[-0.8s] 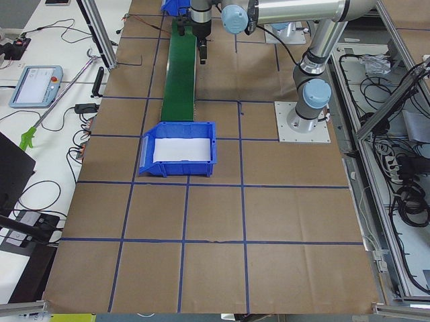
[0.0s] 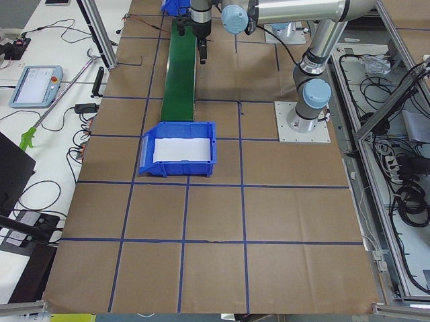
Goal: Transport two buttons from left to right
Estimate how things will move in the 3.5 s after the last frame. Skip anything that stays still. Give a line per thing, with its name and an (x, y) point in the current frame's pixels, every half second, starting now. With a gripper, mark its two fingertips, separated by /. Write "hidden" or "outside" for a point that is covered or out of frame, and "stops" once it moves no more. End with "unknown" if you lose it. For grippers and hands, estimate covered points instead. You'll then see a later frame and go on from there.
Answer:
robot's right gripper: (187, 2)/outside outside outside outside outside outside stops

